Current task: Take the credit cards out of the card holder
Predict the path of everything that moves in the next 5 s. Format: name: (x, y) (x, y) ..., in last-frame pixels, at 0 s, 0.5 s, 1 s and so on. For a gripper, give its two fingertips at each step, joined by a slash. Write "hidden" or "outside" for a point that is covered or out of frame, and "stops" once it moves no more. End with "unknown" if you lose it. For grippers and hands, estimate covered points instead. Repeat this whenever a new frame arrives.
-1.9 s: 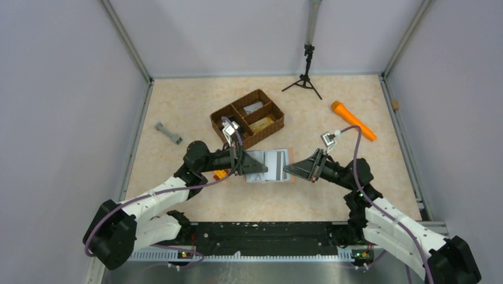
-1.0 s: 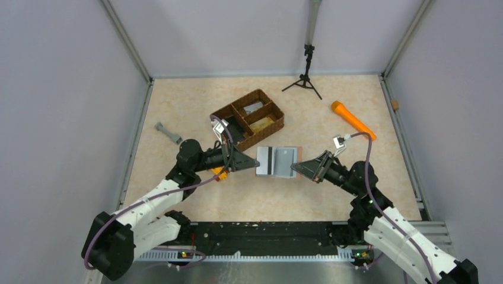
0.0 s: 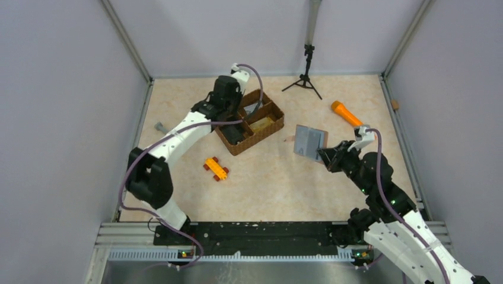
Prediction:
brown card holder with blue sleeves: (310, 143) (310, 140) (310, 138) (309, 139) (304, 143) (289, 157) (281, 169) (279, 173) (277, 176) stops
robot's left gripper: (234, 102)/(234, 102) (243, 92)/(243, 92) (245, 102)/(245, 102) (247, 102)/(249, 103) (245, 95)/(253, 105) (244, 128)/(263, 137) (253, 164)/(263, 168) (259, 173)/(261, 175) stops
robot's right gripper: (319, 149)/(319, 149) (318, 145)/(318, 145) (319, 144)/(319, 144) (318, 144)/(319, 144) (313, 148)/(313, 148) (299, 160)/(299, 160) (295, 172)/(295, 172) (295, 177)/(295, 177) stops

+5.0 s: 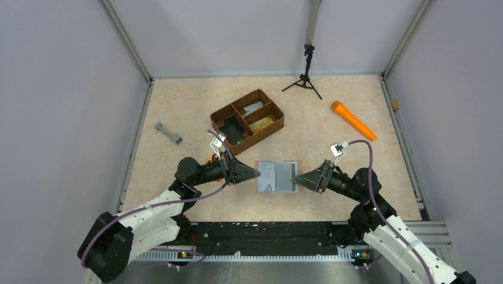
brown card holder with blue sleeves: (278, 177) (278, 183) (277, 189) (278, 189) (279, 190) (281, 191) stops
robot's left gripper: (260, 173)/(260, 173) (264, 177)/(264, 177) (265, 182)/(265, 182) (266, 182)/(266, 182) (268, 182)/(268, 182) (274, 183)/(274, 183) stops
robot's right gripper: (293, 178)/(294, 178) (299, 175)/(306, 175) (287, 183)/(290, 183) (279, 189)/(279, 189) (280, 191)/(280, 191) (280, 191)/(281, 191) (280, 191)/(281, 191) (284, 191)/(286, 191) (278, 194)/(290, 194) (273, 192)/(284, 191) (283, 190)/(288, 190)

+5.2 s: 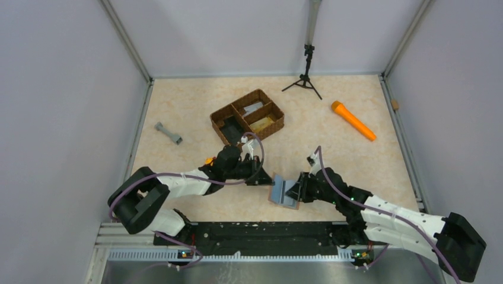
brown card holder with blue sleeves: (285, 191) (285, 192) (285, 192) (285, 194) (285, 193) (285, 191) (286, 186) (287, 180) stops
silver card with dark stripe: (290, 193) (291, 193) (292, 193) (292, 194) (293, 193) (294, 192) (295, 186) (296, 180) stops
robot's right gripper: (286, 193)/(288, 193) (289, 194)/(289, 194) (289, 194)/(289, 194) (289, 195)/(289, 195) (288, 195)/(297, 195) (291, 192)/(307, 192) (293, 188)/(306, 191) (297, 181)/(303, 184) (300, 180)/(302, 181) stops

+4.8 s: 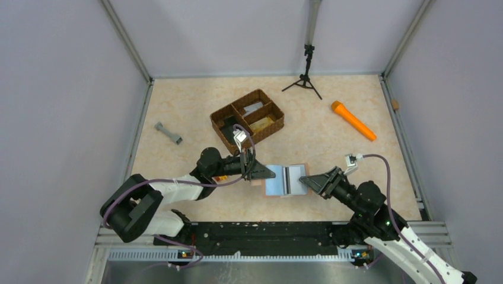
silver card with dark stripe: (294, 180) (294, 179) (294, 179) (295, 178) (296, 177) (294, 177) (294, 176) (293, 175) (291, 174) (287, 173) (285, 172)
robot's left gripper: (275, 175)/(275, 175) (275, 175)/(275, 175) (275, 174)/(275, 174) (257, 167)/(266, 167) (268, 176)/(274, 178) (285, 177)/(288, 178) (284, 173)/(287, 173) (285, 175)/(288, 175) (286, 174)/(286, 174) (283, 170)/(283, 170) (277, 171)/(277, 171)
robot's right gripper: (301, 178)/(303, 179) (302, 177)/(302, 178) (302, 176)/(303, 177) (307, 174)/(307, 174) (304, 174)/(305, 174) (302, 174)/(302, 174) (302, 173)/(303, 173) (302, 172)/(302, 172) (301, 170)/(301, 171) (301, 170)/(301, 170) (306, 169)/(306, 169)

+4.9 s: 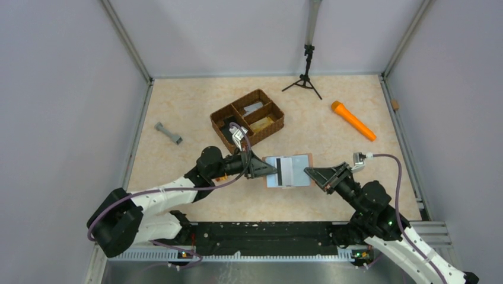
brown card holder with blue sleeves: (288, 171) (288, 171) (291, 170) (307, 168) (318, 165) (321, 162) (323, 160) (323, 159) (319, 164) (309, 168) (294, 171)
silver card with dark stripe: (284, 172) (286, 171) (283, 165) (265, 133) (251, 110) hidden hidden hidden hidden (253, 108) (253, 108)
robot's left gripper: (277, 170)/(277, 170) (279, 174)/(281, 174) (282, 170)/(282, 170) (266, 157)/(266, 157) (244, 106)/(244, 106) (244, 98)/(244, 98) (250, 100)/(250, 101) (247, 94)/(255, 106) (242, 89)/(263, 102) (244, 148)/(263, 153) (258, 172)/(270, 175)
robot's right gripper: (306, 169)/(306, 169) (305, 169)/(306, 169) (306, 169)/(306, 169) (323, 168)/(323, 169) (333, 165)/(334, 165) (334, 162)/(335, 162) (338, 159)/(339, 159) (336, 159)/(336, 159) (335, 162)/(336, 162) (325, 168)/(325, 168) (308, 170)/(309, 170)

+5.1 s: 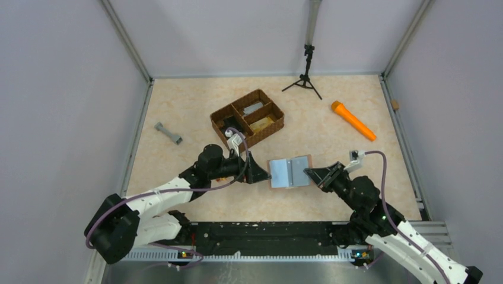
brown card holder with blue sleeves: (290, 172) (283, 178) (279, 191) (280, 194) (281, 194) (280, 194) (282, 195) stops
robot's left gripper: (260, 173)/(271, 176) (270, 175)/(272, 175) (269, 187)/(269, 187) (270, 189)/(270, 189) (270, 190)/(270, 190) (271, 190)/(271, 190) (273, 191)/(273, 191) (273, 191)/(274, 191) (269, 190)/(275, 191) stops
robot's right gripper: (306, 169)/(306, 170) (297, 175)/(297, 175) (293, 178)/(304, 179) (291, 187)/(295, 187) (294, 194)/(296, 194) (292, 194)/(294, 194) (286, 195)/(286, 195) (278, 194)/(281, 194) (271, 197)/(275, 197) (264, 203)/(274, 200) (263, 202)/(274, 199)

